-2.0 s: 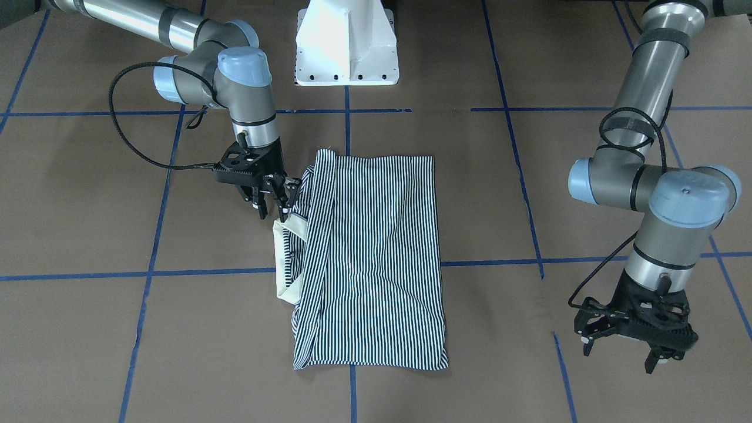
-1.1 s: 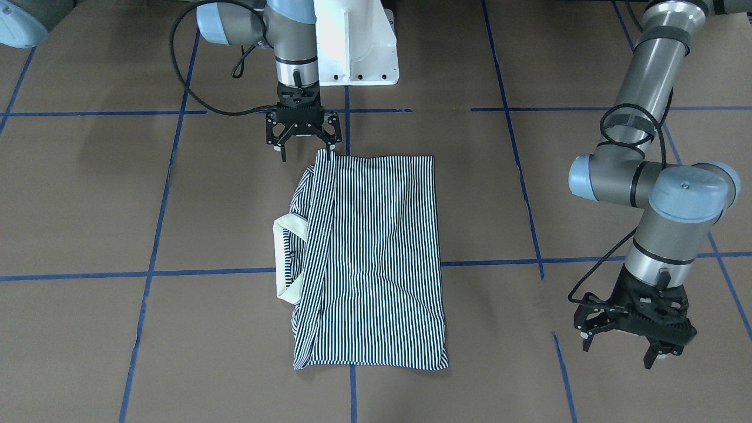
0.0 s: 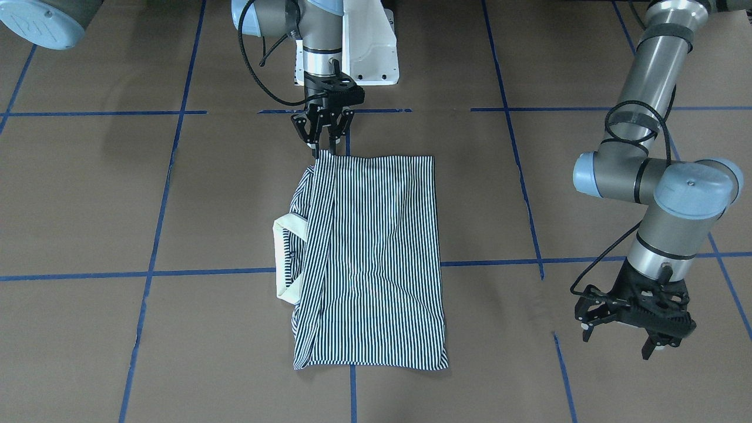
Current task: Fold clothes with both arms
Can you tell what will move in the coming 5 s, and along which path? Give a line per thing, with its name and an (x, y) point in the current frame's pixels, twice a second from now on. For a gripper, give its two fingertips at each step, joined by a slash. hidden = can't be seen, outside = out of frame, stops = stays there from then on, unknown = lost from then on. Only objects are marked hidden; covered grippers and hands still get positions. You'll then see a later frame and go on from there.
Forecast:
robot's left gripper: (642, 356)/(587, 339) (642, 356)/(587, 339) (641, 356)/(586, 339) (640, 355)/(585, 338) (638, 354)/(584, 337) (637, 353)/(583, 336) (636, 353)/(582, 336) (634, 352)/(580, 335) (631, 351)/(577, 334) (621, 346)/(569, 327) (613, 339)/(562, 321)
robot's right gripper: (333, 154)/(318, 158) (348, 156)/(333, 160) (346, 156)/(331, 161) (339, 156)/(326, 160) (336, 156)/(324, 159) (330, 159)/(330, 159) (307, 158)/(307, 158) (293, 151)/(293, 151) (298, 136)/(273, 139) (307, 154)/(265, 158) (317, 170)/(276, 174)

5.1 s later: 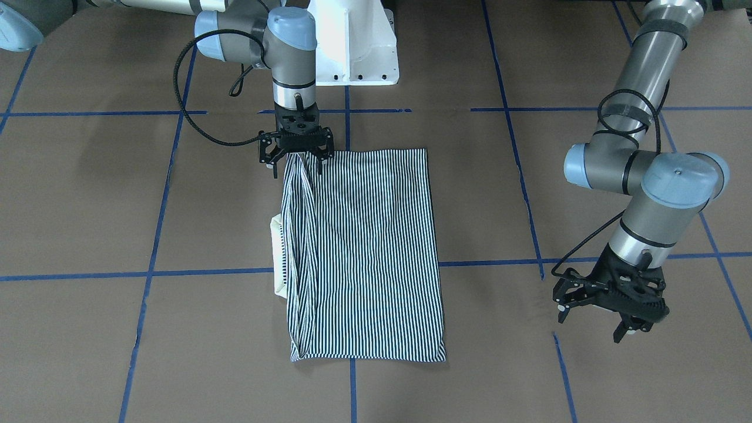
striped shirt with white collar: (361, 256) (361, 256) (361, 256) (361, 256) (361, 256) (360, 256) (360, 256) (360, 256) (349, 255) (336, 254) (336, 254)
robot's left gripper: (613, 339)/(562, 320) (613, 338)/(562, 320) (612, 338)/(562, 320) (611, 338)/(560, 319) (610, 337)/(559, 319) (610, 337)/(559, 318) (609, 337)/(559, 318) (609, 337)/(559, 318) (605, 335)/(555, 317) (604, 335)/(554, 316) (597, 327)/(548, 309)
robot's right gripper: (318, 172)/(278, 176) (313, 175)/(274, 178) (302, 177)/(263, 180) (273, 189)/(233, 190) (277, 193)/(235, 195) (321, 201)/(279, 201) (320, 207)/(279, 207) (303, 212)/(263, 212) (265, 224)/(222, 224) (249, 220)/(204, 222) (271, 206)/(224, 211)

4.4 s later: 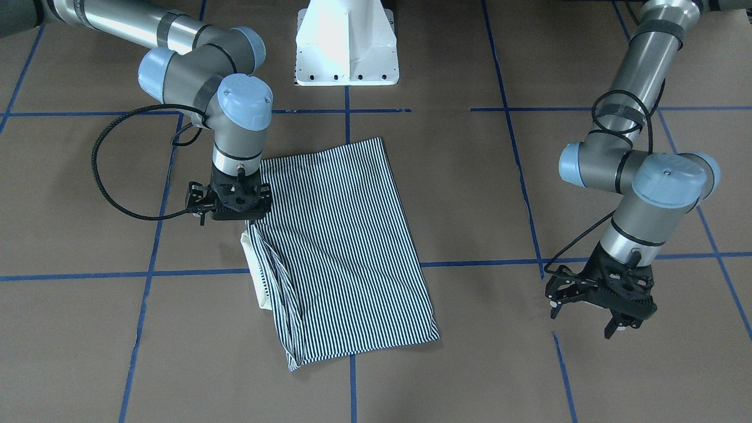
robot's left gripper: (604, 335)/(554, 316) (601, 332)/(551, 313) (540, 271)/(496, 255) (432, 166)/(397, 156) (389, 137)/(371, 136) (382, 137)/(366, 137) (381, 140)/(366, 140) (385, 146)/(369, 147) (382, 149)/(366, 150) (376, 151)/(374, 151) (382, 150)/(381, 150)
robot's right gripper: (251, 222)/(206, 223) (264, 211)/(218, 215) (271, 184)/(228, 191) (250, 178)/(213, 184) (247, 180)/(211, 185) (247, 181)/(211, 186) (246, 182)/(210, 186) (247, 182)/(210, 186) (247, 182)/(210, 186) (246, 182)/(210, 187) (261, 176)/(231, 175)

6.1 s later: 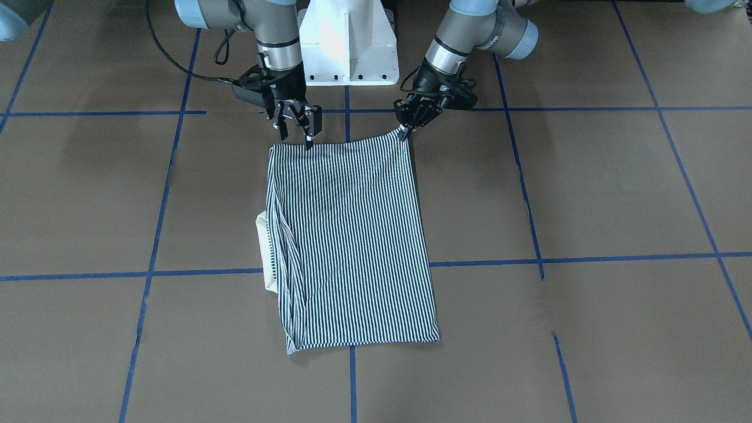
striped shirt with white collar: (348, 244) (348, 244) (349, 244) (349, 243) (349, 243) (349, 243) (349, 243) (350, 238) (352, 231) (354, 225) (354, 209)
robot's left gripper: (401, 141)/(401, 141) (402, 141)/(402, 141) (402, 141)/(402, 141) (401, 140)/(401, 140) (401, 140)/(400, 140) (401, 140)/(400, 140) (401, 140)/(401, 140) (401, 140)/(401, 140) (401, 140)/(401, 140) (395, 125)/(394, 125) (395, 77)/(394, 77)
robot's right gripper: (309, 148)/(286, 139) (310, 153)/(286, 144) (310, 160)/(287, 151) (316, 165)/(293, 155) (314, 167)/(291, 157) (312, 167)/(290, 157) (311, 167)/(290, 158) (310, 167)/(292, 159) (304, 165)/(302, 164) (309, 154)/(307, 153) (303, 107)/(301, 107)

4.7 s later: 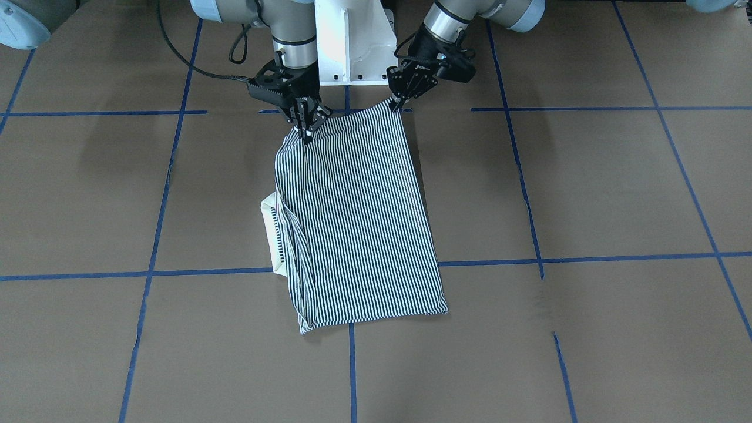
striped shirt with white collar: (355, 222) (354, 201) (353, 180) (358, 207) (360, 218) (360, 220) (360, 220) (360, 220) (359, 222) (358, 231) (357, 239)
robot's left gripper: (393, 111)/(392, 111) (394, 66)/(393, 66) (400, 104)/(399, 104) (423, 176)/(423, 176) (434, 223)/(433, 223) (438, 231)/(432, 231) (475, 234)/(438, 228) (494, 238)/(449, 229) stops
robot's right gripper: (308, 141)/(306, 140) (301, 98)/(299, 97) (299, 120)/(297, 119) (321, 183)/(319, 182) (329, 236)/(327, 235) (330, 246)/(322, 243) (351, 238)/(317, 229) (364, 211)/(323, 206) (358, 210)/(318, 208) (336, 253)/(294, 248) (305, 314)/(258, 308)

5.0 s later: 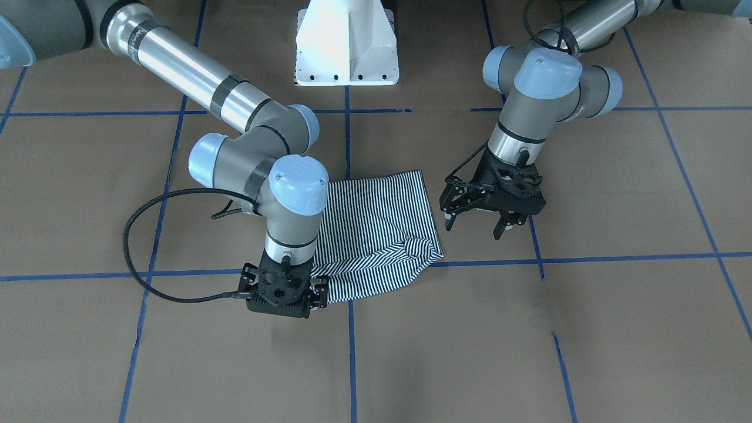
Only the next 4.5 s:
robot's left gripper: (493, 237)/(449, 229) (475, 238)/(432, 232) (438, 233)/(398, 229) (442, 252)/(402, 251) (503, 299)/(460, 300) (520, 297)/(472, 291) (547, 221)/(497, 209) (628, 186)/(573, 169) outside/(712, 146) outside
robot's right gripper: (307, 312)/(260, 306) (295, 311)/(245, 307) (284, 299)/(234, 296) (281, 299)/(232, 296) (281, 299)/(231, 296) (270, 293)/(221, 291) (188, 262)/(136, 267) (46, 235)/outside outside outside

